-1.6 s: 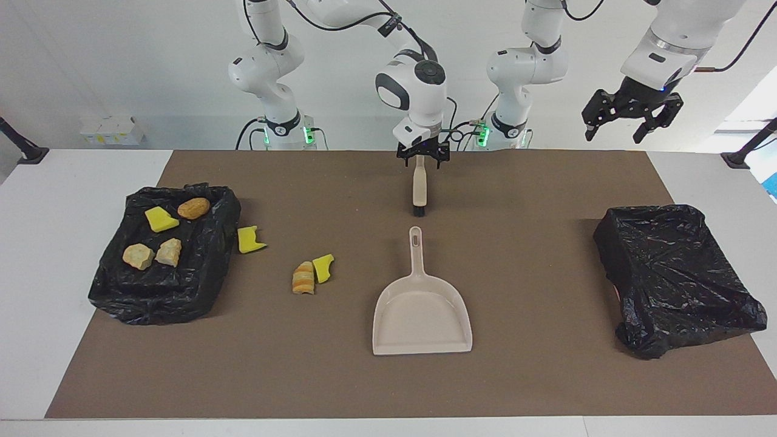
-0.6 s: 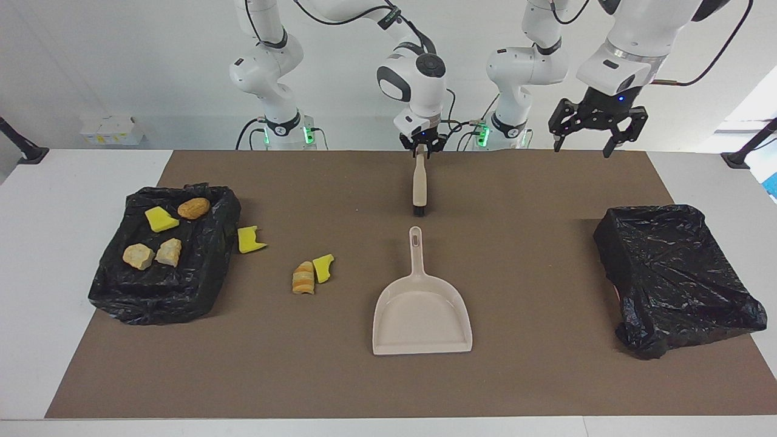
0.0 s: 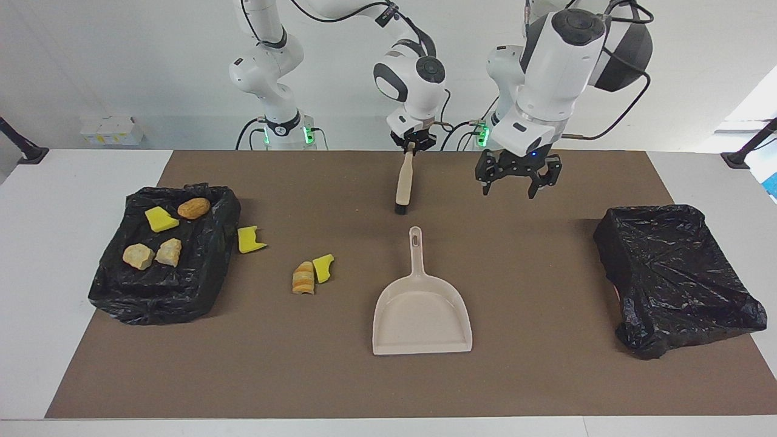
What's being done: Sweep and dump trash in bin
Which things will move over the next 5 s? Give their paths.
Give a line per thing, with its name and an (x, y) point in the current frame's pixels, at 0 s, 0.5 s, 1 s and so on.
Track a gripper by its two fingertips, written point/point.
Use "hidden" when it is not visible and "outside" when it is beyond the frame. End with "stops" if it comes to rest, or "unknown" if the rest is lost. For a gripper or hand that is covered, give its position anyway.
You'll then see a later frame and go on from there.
beige hand brush: (404, 182) (344, 196) (287, 210) (249, 222) (250, 232) (267, 239) (303, 239) (296, 248) (302, 258) (330, 262) (358, 257)
beige dustpan: (421, 311) (421, 311) (421, 311) (421, 311) (420, 311) (415, 313) (418, 288) (423, 283) (426, 275) (425, 261) (423, 253)
striped bread roll: (303, 278) (303, 278) (303, 278) (303, 278) (303, 278) (303, 278) (331, 285) (339, 286) (345, 289) (359, 293) (369, 296)
yellow sponge piece: (250, 240) (250, 240) (250, 240) (249, 241) (250, 243) (266, 248) (314, 252) (310, 262) (315, 273) (338, 278) (355, 272)
yellow sponge piece: (323, 267) (323, 267) (323, 267) (323, 267) (323, 267) (323, 267) (355, 269) (362, 268) (363, 267) (365, 267) (373, 266)
robot's left gripper: (483, 196)/(525, 199) (435, 234)/(473, 235) (415, 256)/(451, 257) (397, 259)/(432, 262) (400, 260)/(424, 262) (416, 260)/(428, 261) (438, 234)/(449, 240) (455, 237)/(464, 244) (468, 238)/(474, 248) (467, 230)/(472, 239) (461, 218)/(466, 227)
robot's right gripper: (404, 153)/(411, 154) (359, 160)/(367, 163) (289, 178)/(297, 181) (256, 187)/(264, 190) (253, 199)/(262, 201) (299, 207)/(307, 207) (319, 199)/(329, 200) (292, 213)/(301, 213) (299, 227)/(308, 228) (330, 225)/(340, 224) (362, 218)/(371, 217)

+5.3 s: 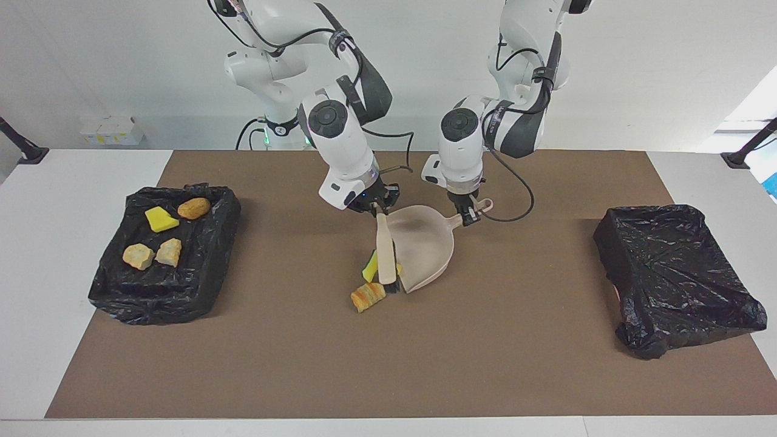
beige hand brush: (385, 251) (347, 272) (330, 287) (371, 273) (384, 263) (366, 259) (334, 225) (367, 206) (415, 202) stops
beige dustpan: (420, 243) (419, 244) (419, 246) (420, 247) (418, 246) (418, 244) (443, 243) (495, 232) (613, 233) (661, 236) (695, 241)
striped bread roll: (368, 296) (368, 296) (368, 296) (401, 275) (426, 258) (425, 256) (450, 255) (502, 246) (624, 245) (673, 248) (703, 255)
yellow sponge piece: (373, 266) (370, 265) (369, 265) (391, 250) (408, 237) (408, 235) (433, 231) (484, 221) (599, 221) (645, 224) (675, 229)
yellow sponge piece: (388, 263) (386, 263) (385, 262) (403, 245) (418, 229) (418, 227) (444, 225) (496, 216) (609, 215) (655, 219) (686, 224)
robot's left gripper: (461, 216)/(466, 225) (459, 217)/(465, 225) (459, 217)/(465, 225) (459, 217)/(465, 226) (459, 218)/(465, 226) (463, 221)/(467, 230) (517, 216)/(522, 226) (588, 210)/(595, 220) (667, 204)/(677, 214) (741, 207)/(752, 217) (775, 211)/outside
robot's right gripper: (375, 215)/(384, 213) (335, 226)/(345, 225) (321, 254)/(330, 252) (369, 233)/(378, 230) (371, 230)/(379, 228) (340, 217)/(349, 214) (335, 174)/(345, 173) (386, 170)/(394, 170) (409, 171)/(417, 171) (407, 178)/(422, 178) (397, 167)/(428, 168)

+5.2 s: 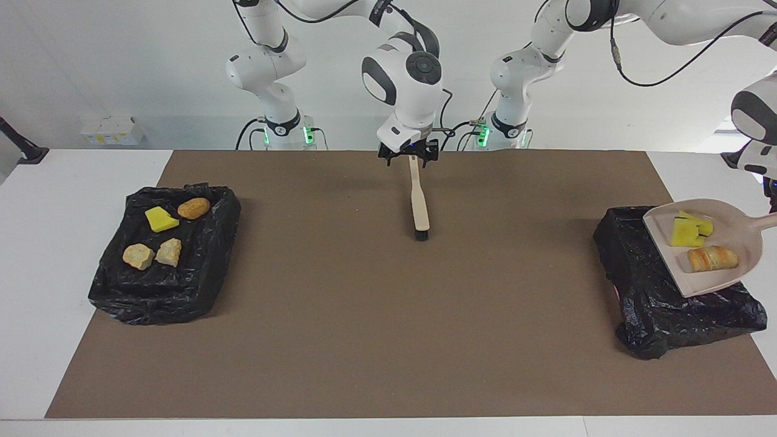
beige dustpan: (708, 244) (710, 244) (730, 238) (745, 232) (725, 241) (687, 253) (593, 288) (490, 317) (461, 316) (438, 315) (436, 314)
striped bread roll: (713, 259) (708, 261) (686, 268) (687, 273) (687, 273) hidden (687, 273) stops
yellow sponge piece: (686, 232) (687, 234) (702, 232) (668, 239) (668, 239) hidden (668, 239) stops
yellow sponge piece: (698, 226) (699, 227) (711, 222) (684, 235) (684, 233) hidden (685, 231) stops
robot's left gripper: outside outside outside outside outside (684, 228)/(696, 238) (565, 253)/(578, 260) (479, 264)/(492, 266) (439, 261)/(452, 261) (421, 264)/(433, 263) (422, 264)/(433, 263)
robot's right gripper: (387, 163)/(420, 165) (343, 153)/(379, 152) (265, 158)/(305, 161) (214, 165)/(256, 165) (197, 167)/(240, 165) stops

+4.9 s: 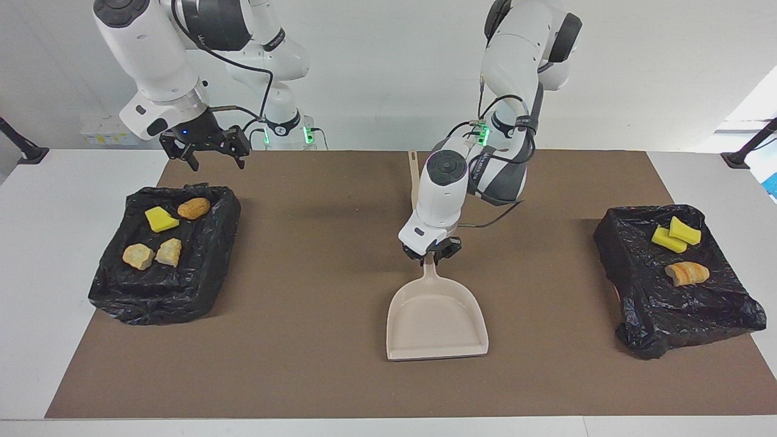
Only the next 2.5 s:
robot's left gripper: (422, 264)/(433, 264) (417, 262)/(436, 262) (418, 257)/(454, 259) (494, 235)/(534, 240) (569, 181)/(613, 185) (592, 151)/(638, 154)

